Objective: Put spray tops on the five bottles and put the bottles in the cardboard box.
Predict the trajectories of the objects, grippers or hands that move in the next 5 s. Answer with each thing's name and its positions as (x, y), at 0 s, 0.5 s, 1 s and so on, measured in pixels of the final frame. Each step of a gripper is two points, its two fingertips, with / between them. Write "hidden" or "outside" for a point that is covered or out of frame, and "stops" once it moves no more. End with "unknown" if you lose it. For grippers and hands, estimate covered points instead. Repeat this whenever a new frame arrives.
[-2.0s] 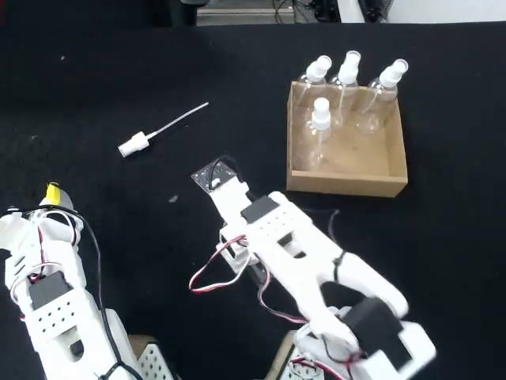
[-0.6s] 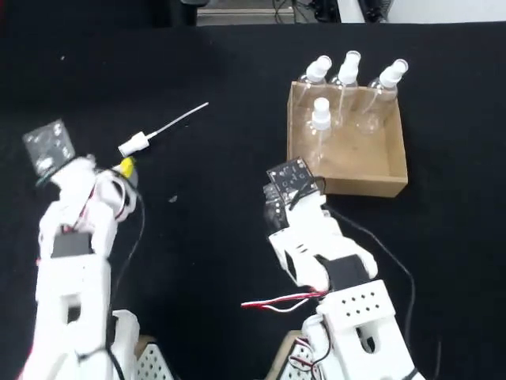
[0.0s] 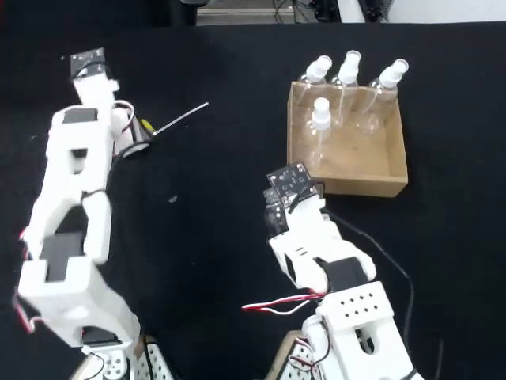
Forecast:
white spray top with tube: (149, 136) (149, 136) (145, 137) (144, 142) (139, 139) (137, 139) hidden hidden hidden (161, 192) (161, 191)
left gripper: (152, 134)/(131, 135) (152, 141)/(129, 138) (149, 145)/(129, 139) (147, 144)/(129, 137) (145, 144)/(122, 137) (144, 139)/(115, 146) (143, 146)/(114, 155) (143, 167)/(119, 162) (139, 193)/(123, 182) (133, 221)/(126, 204) (143, 226)/(128, 210)

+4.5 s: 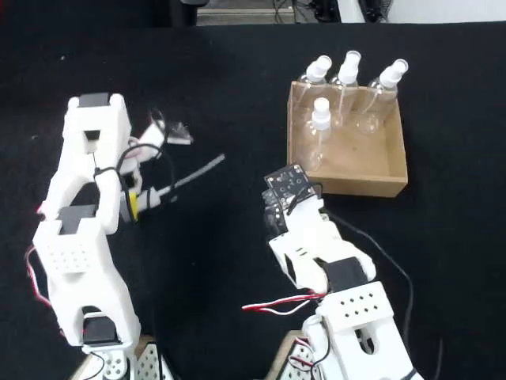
white spray top with tube: (161, 192) (161, 191) (162, 189) (162, 189) (161, 191) (153, 164) (153, 164) (154, 171) (151, 189) (145, 212) (141, 214)
left gripper: (133, 221)/(126, 204) (143, 226)/(128, 210) (153, 230)/(129, 216) (158, 227)/(126, 216) (147, 203)/(111, 203) (149, 169)/(115, 183) (153, 154)/(124, 188) (151, 163)/(131, 187) (150, 180)/(132, 189) (152, 201)/(131, 198) (151, 202)/(131, 197)

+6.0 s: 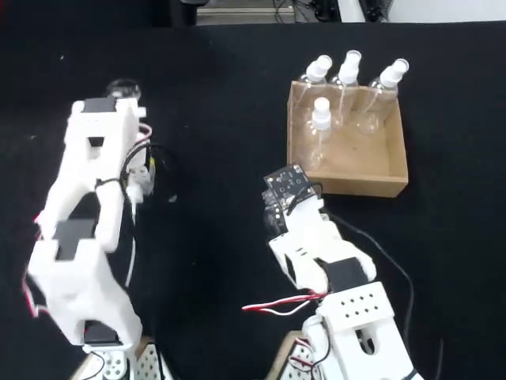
white spray top with tube: (134, 210) (144, 148) (191, 82) (264, 74) (272, 87) (285, 143) (287, 159) (286, 163) (287, 165) (334, 153) (434, 132)
clear plastic bottle: (280, 219) (282, 212) (289, 201) (289, 199) (289, 199) (289, 199) (289, 199) (289, 199) (289, 199) (331, 193) (420, 173)
left gripper: (149, 193)/(130, 190) (157, 122)/(137, 121) (207, 61)/(179, 57) (288, 53)/(257, 51) (294, 70)/(268, 66) (308, 130)/(284, 125) (289, 111)/(251, 107) (284, 111)/(258, 112) (275, 116)/(237, 110) (212, 120)/(182, 120) (187, 162)/(175, 166)
right gripper: (266, 215)/(295, 206) (266, 209)/(298, 199) (268, 203)/(307, 192) (268, 201)/(308, 192) (268, 201)/(308, 192) (268, 201)/(308, 192) (268, 201)/(308, 192) (268, 201)/(308, 192) (268, 201)/(308, 192) (309, 185)/(355, 182) (397, 155)/(446, 165)

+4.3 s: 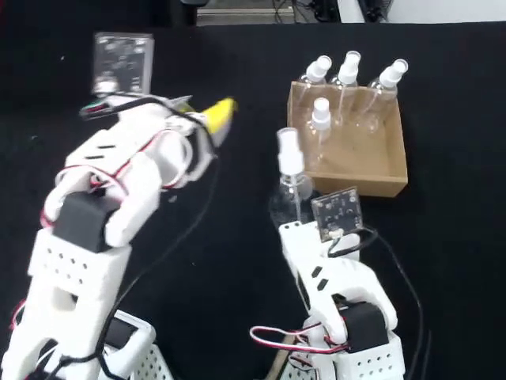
white spray top with tube: (293, 162) (396, 140) (490, 119) hidden hidden hidden hidden hidden hidden hidden hidden
clear plastic bottle: (294, 199) (387, 184) (470, 157) (485, 177) (491, 195) (491, 203) (493, 205) (495, 206) hidden hidden hidden
left gripper: (233, 100)/(192, 97) (181, 150)/(167, 154) (195, 180)/(188, 184) stops
right gripper: (272, 199)/(313, 192) (364, 162)/(417, 168) (448, 143)/(490, 160) (470, 161)/(501, 179) (480, 180)/(504, 198) (482, 186)/(504, 206) (484, 185)/(504, 206) (485, 184)/(504, 206) (490, 179)/(504, 201) (492, 179)/(504, 201) (498, 176)/(504, 198)

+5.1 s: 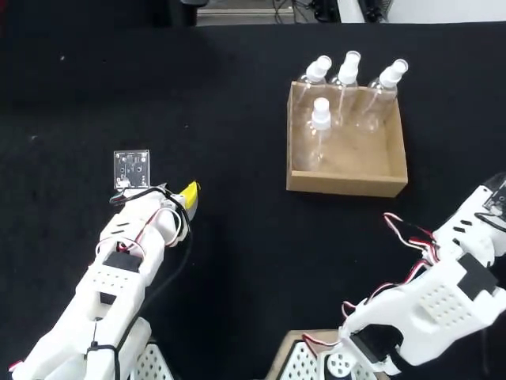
white spray top with tube: hidden hidden hidden hidden hidden hidden (461, 103) (444, 106) (415, 110) (401, 116) (400, 121)
clear plastic bottle: hidden hidden hidden hidden hidden (488, 181) (451, 145) (421, 133) (395, 135) (382, 140) (381, 144)
right gripper: (500, 175)/(504, 197) (495, 184)/(504, 206) (496, 184)/(504, 207) (496, 182)/(504, 204) (496, 180)/(504, 201) (480, 162)/(496, 183) (440, 121)/(470, 140) (410, 107)/(443, 126) (386, 110)/(416, 130) (375, 117)/(402, 137) (374, 122)/(399, 141)

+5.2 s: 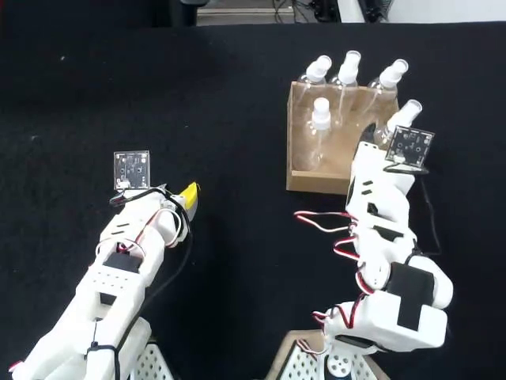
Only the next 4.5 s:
white spray top with tube: (399, 123) (402, 127) (402, 134) stops
clear plastic bottle: (380, 146) (383, 151) (385, 157) stops
left gripper: (196, 184)/(190, 188) (196, 184)/(190, 188) (196, 184)/(190, 188) (185, 183)/(179, 185) (175, 183)/(168, 183) (160, 188)/(153, 187) (130, 218)/(124, 218) (110, 238)/(104, 238) (109, 241)/(103, 241) (119, 240)/(112, 240)
right gripper: (373, 123)/(398, 142) (374, 128)/(405, 146) (367, 138)/(419, 156) (358, 164)/(404, 175) (349, 191)/(390, 195) (342, 212)/(378, 210) (342, 211)/(378, 209) (349, 198)/(383, 205) (345, 212)/(380, 216) (335, 242)/(371, 234)

